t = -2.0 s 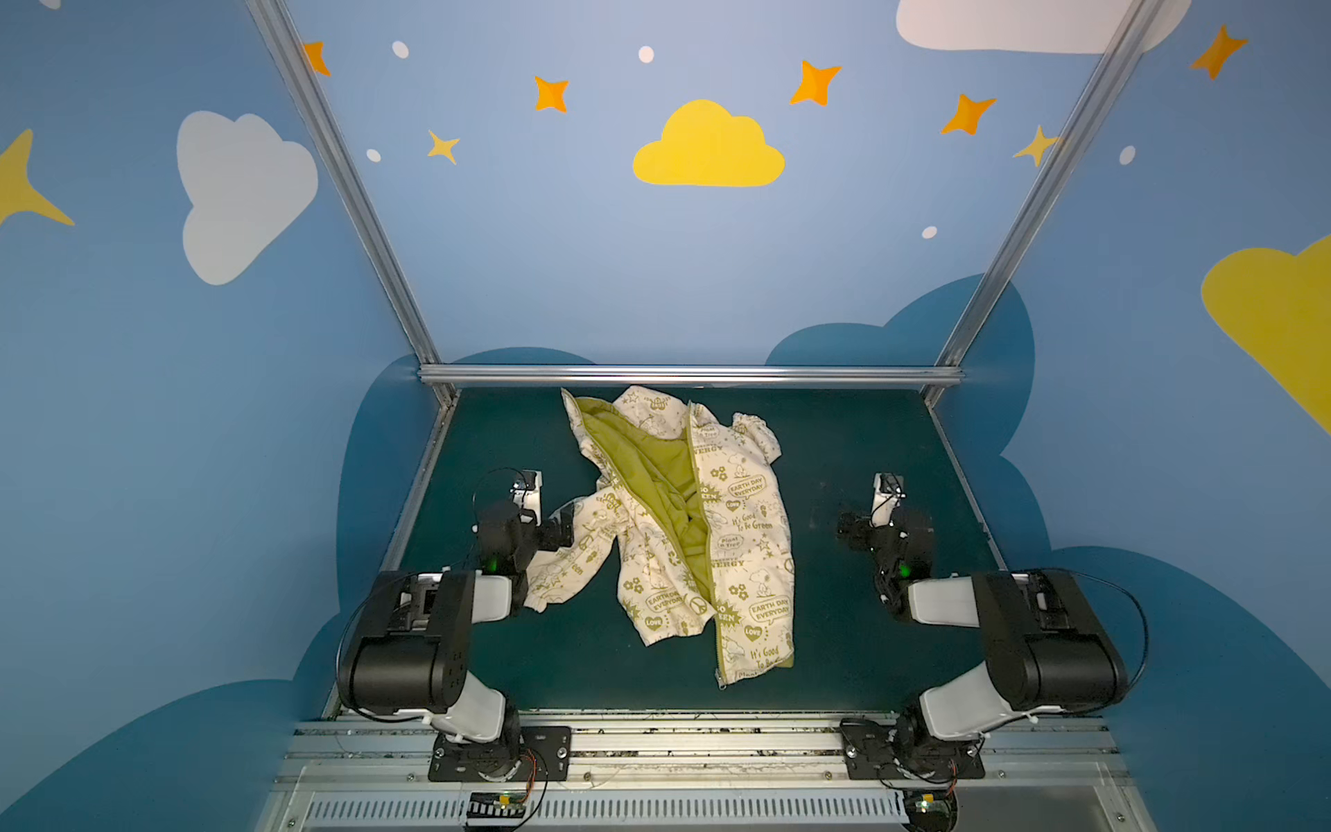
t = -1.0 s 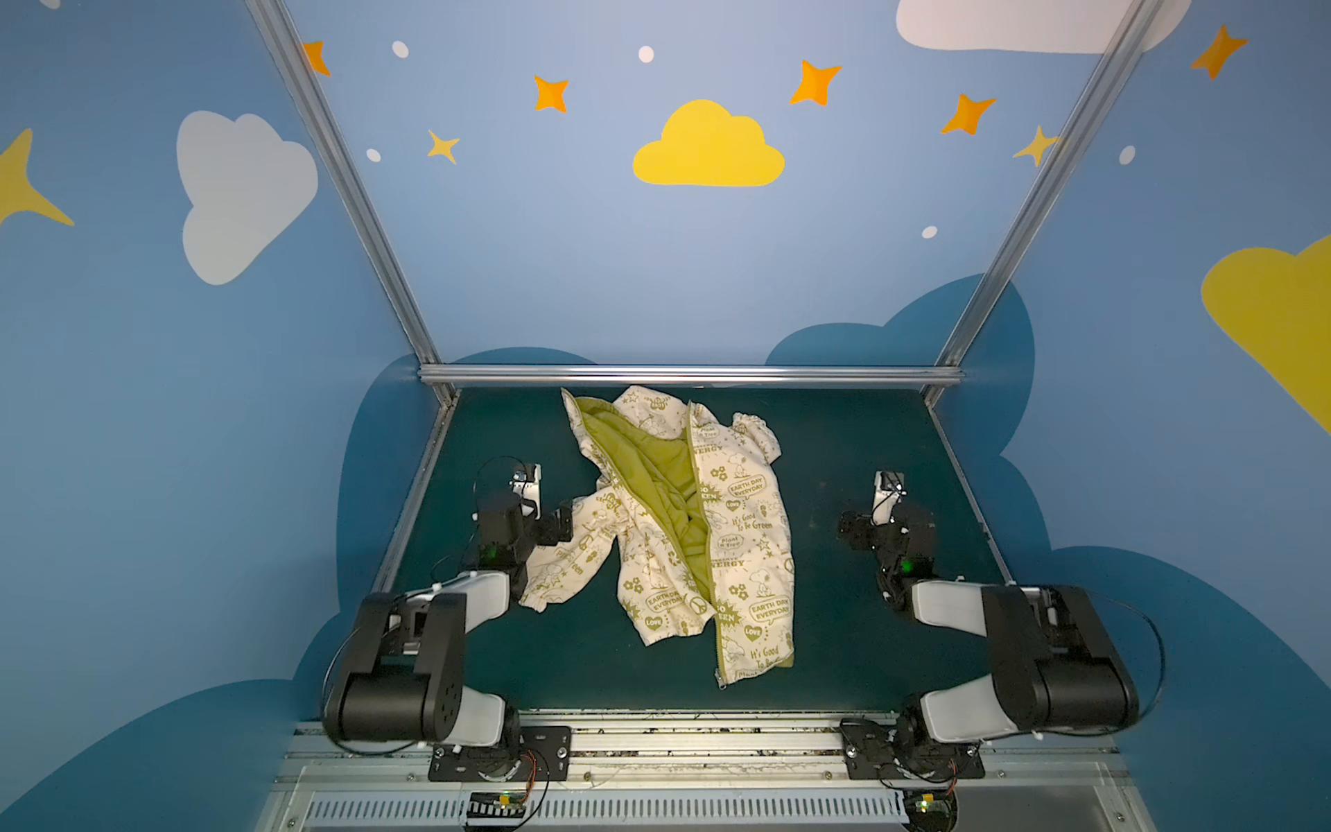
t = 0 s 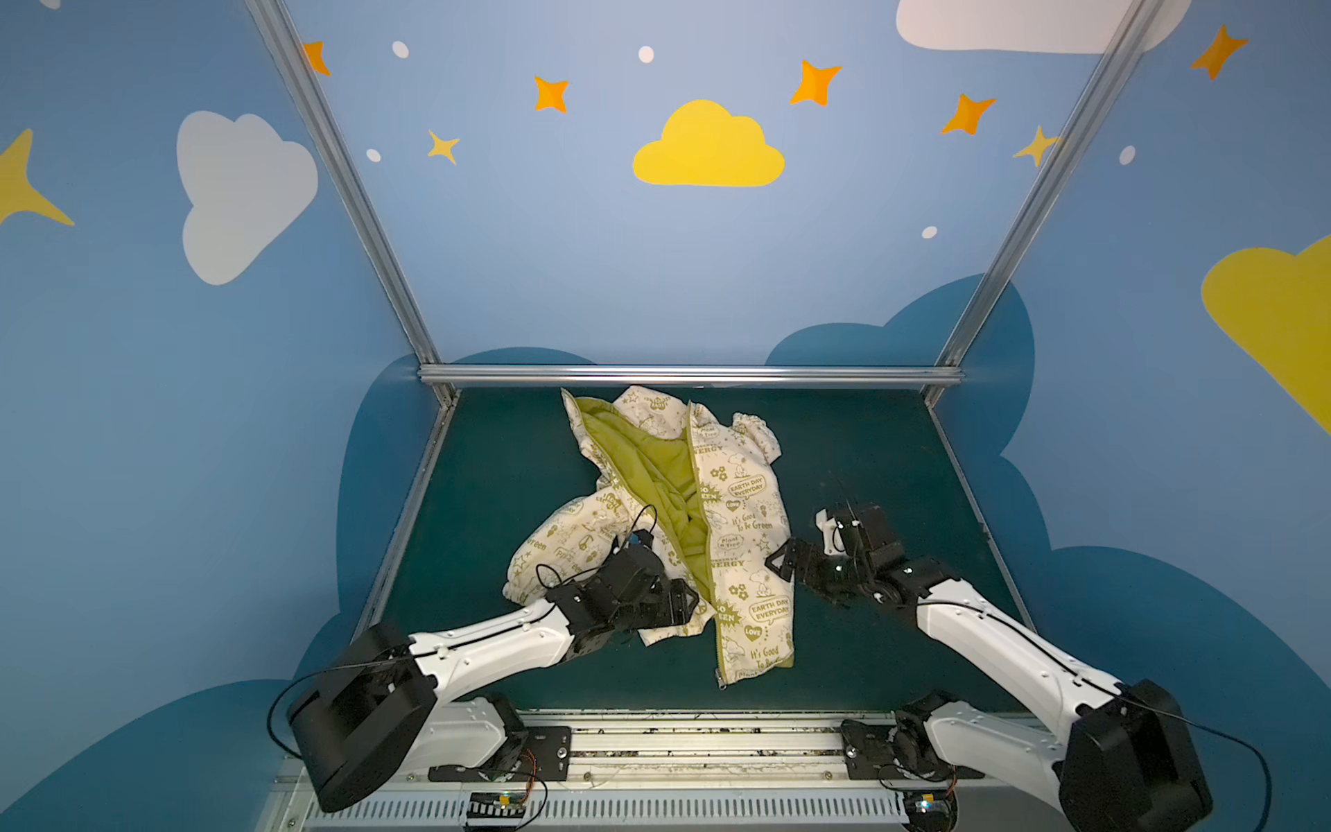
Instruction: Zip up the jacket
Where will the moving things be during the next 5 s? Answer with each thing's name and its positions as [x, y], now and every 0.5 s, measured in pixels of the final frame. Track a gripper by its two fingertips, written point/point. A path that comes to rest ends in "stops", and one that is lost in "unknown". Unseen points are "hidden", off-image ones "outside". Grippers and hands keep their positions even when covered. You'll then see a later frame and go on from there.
robot's left gripper: [663, 602]/[696, 597] [690, 593]/[690, 593] [661, 601]/[661, 601] [678, 595]/[678, 595] [675, 593]/[675, 593] [671, 593]/[671, 593] [670, 596]/[670, 596] [649, 592]/[669, 582] [639, 592]/[655, 576] [626, 594]/[639, 573] [629, 589]/[637, 566]
robot's right gripper: [768, 563]/[807, 583] [751, 575]/[785, 597] [697, 592]/[720, 615] [668, 578]/[684, 600] [670, 579]/[682, 598] [678, 583]/[686, 596] [680, 586]/[682, 589] [679, 591]/[680, 591] [666, 579]/[666, 579] [662, 571]/[662, 571] [663, 562]/[663, 562]

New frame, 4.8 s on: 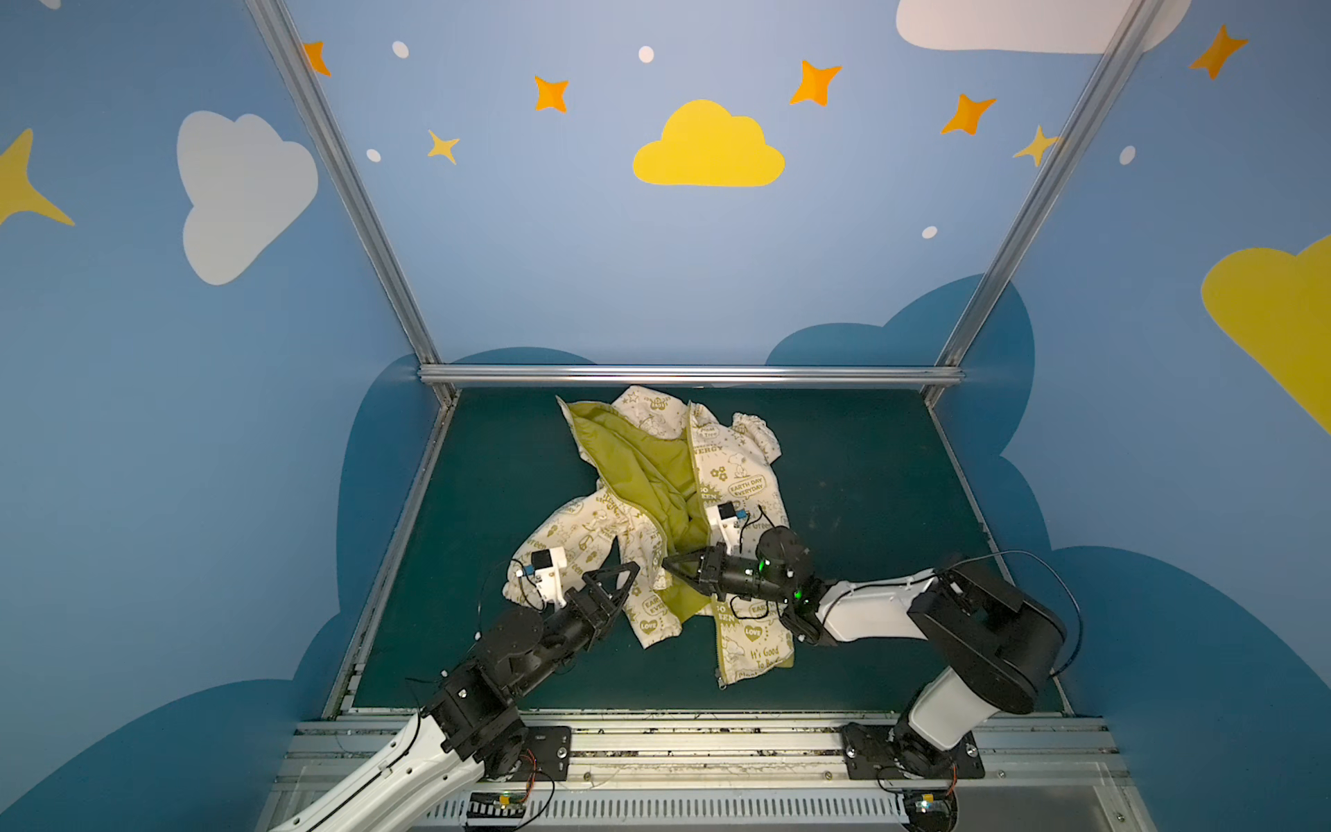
robot's left gripper: [627, 590]/[638, 568] [633, 590]/[639, 567] [660, 597]/[670, 573] [663, 581]/[668, 556] [654, 565]/[657, 551] [651, 563]/[653, 558] [647, 564]/[647, 564] stops
robot's right gripper: [663, 565]/[663, 565] [662, 560]/[662, 560] [653, 556]/[653, 556] [651, 554]/[651, 554] [666, 556]/[666, 556] [676, 552]/[676, 552] [665, 546]/[665, 546] [655, 554]/[655, 554] [645, 548]/[645, 548] [641, 559]/[641, 559] [637, 558]/[637, 558]

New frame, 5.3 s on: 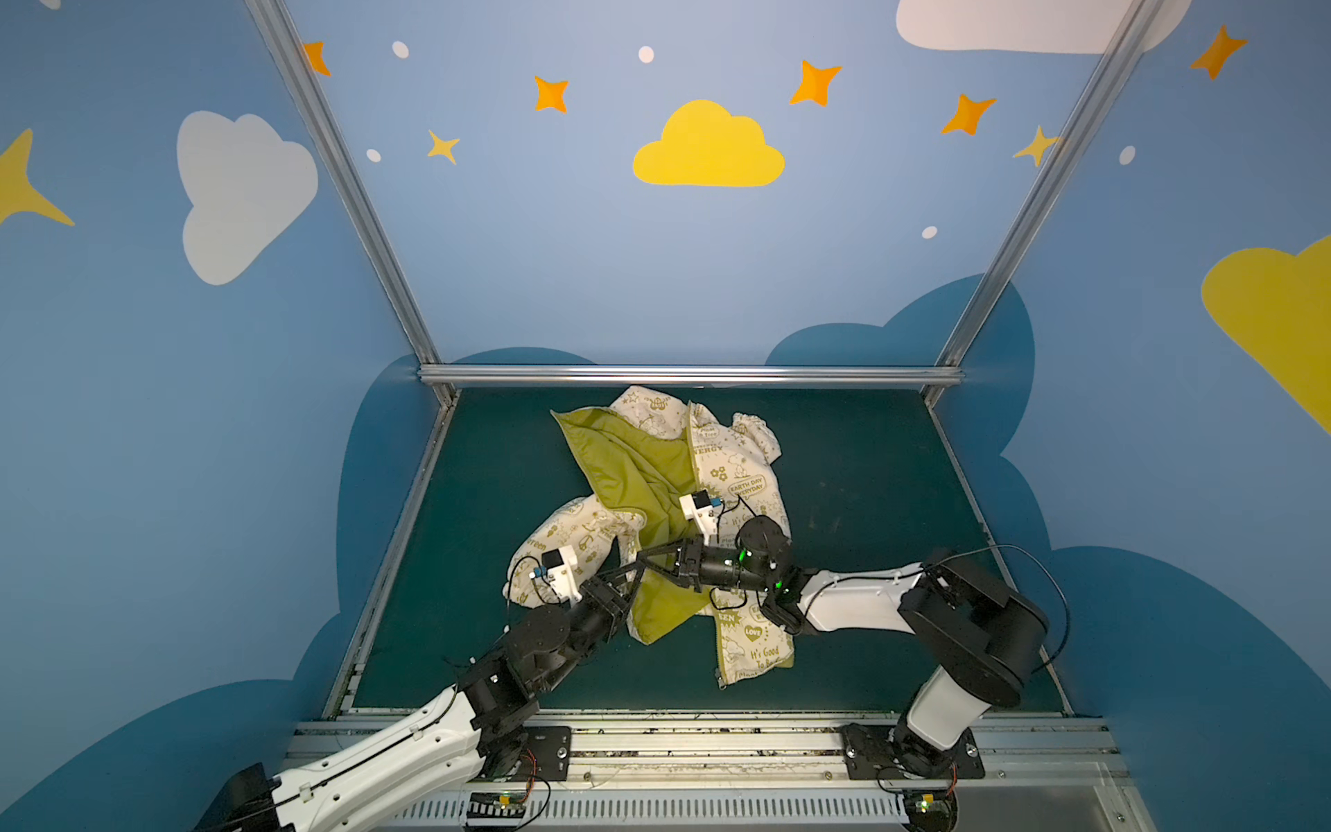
robot's left gripper: [641, 571]/[643, 565] [638, 572]/[638, 572] [639, 577]/[639, 577] [642, 579]/[642, 579] [631, 581]/[631, 581] [621, 590]/[621, 590] [621, 592]/[621, 592] [627, 581]/[627, 581] [632, 569]/[632, 569] [628, 562]/[628, 562] [636, 550]/[636, 550]
robot's right gripper: [637, 558]/[637, 558] [636, 557]/[640, 562] [702, 582]/[730, 589] [732, 668]/[768, 659] [730, 676]/[758, 663] [736, 672]/[737, 671] [734, 661]/[734, 660] [732, 619]/[732, 619] [726, 581]/[726, 581] [718, 570]/[718, 570] [708, 569]/[708, 569]

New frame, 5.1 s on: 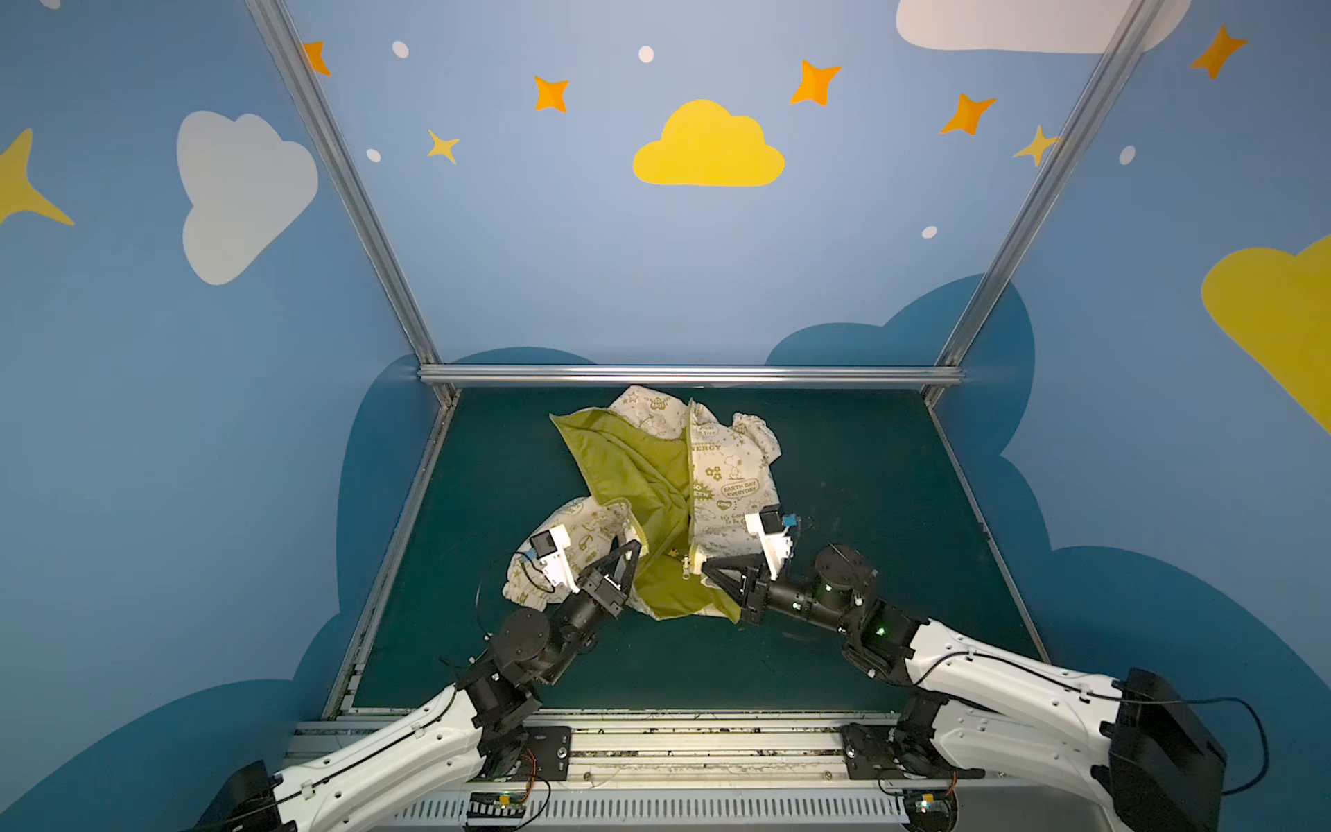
robot's right gripper: [703, 567]/[703, 567] [689, 552]/[689, 552] [673, 570]/[673, 569] [672, 565]/[672, 565] [674, 564]/[674, 564] stops

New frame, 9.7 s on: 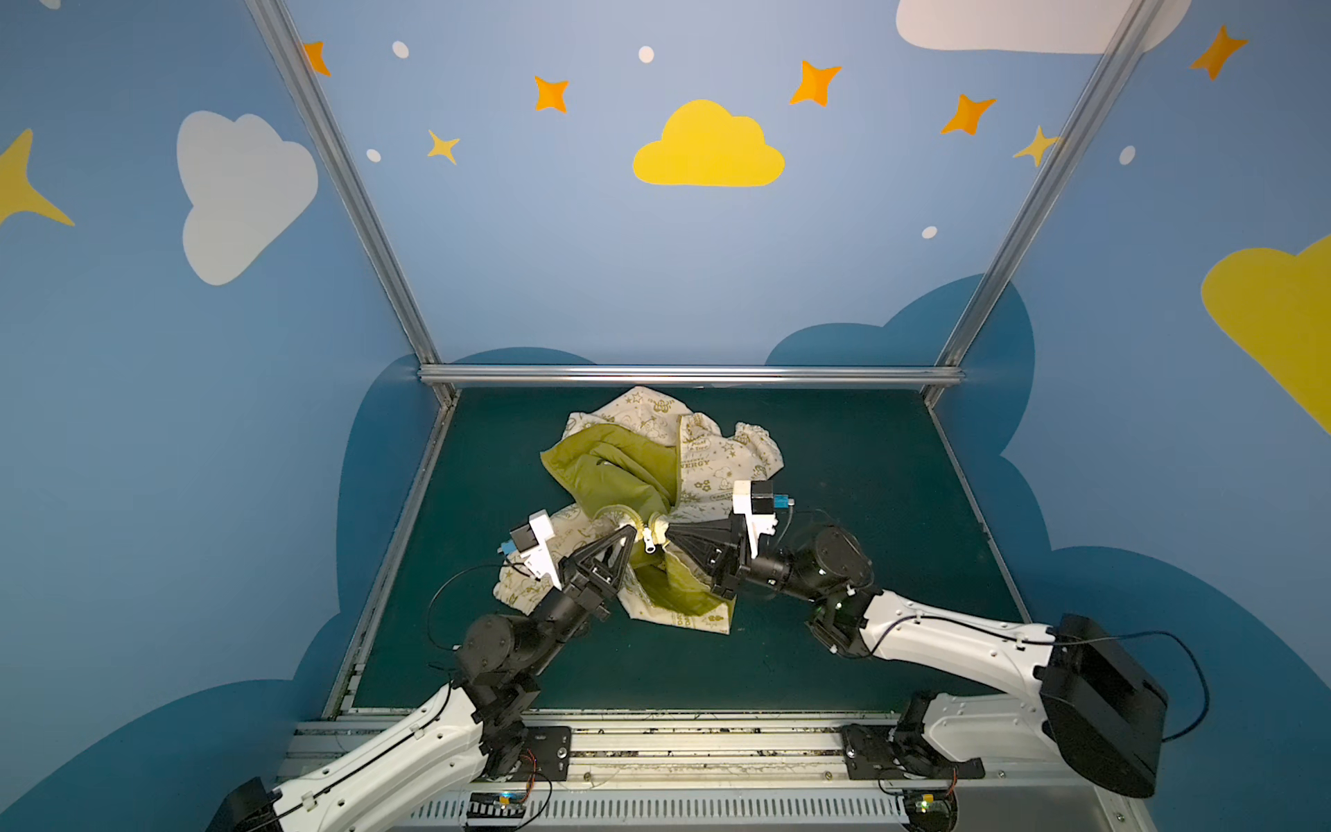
robot's right gripper: [668, 530]/[668, 530] [662, 527]/[662, 527] [655, 523]/[655, 523] [648, 510]/[649, 510] [644, 508]/[644, 508] [645, 533]/[646, 529] [635, 541]/[637, 533] [637, 531]/[637, 531] [632, 524]/[632, 524] [636, 520]/[636, 520] [644, 517]/[645, 512]

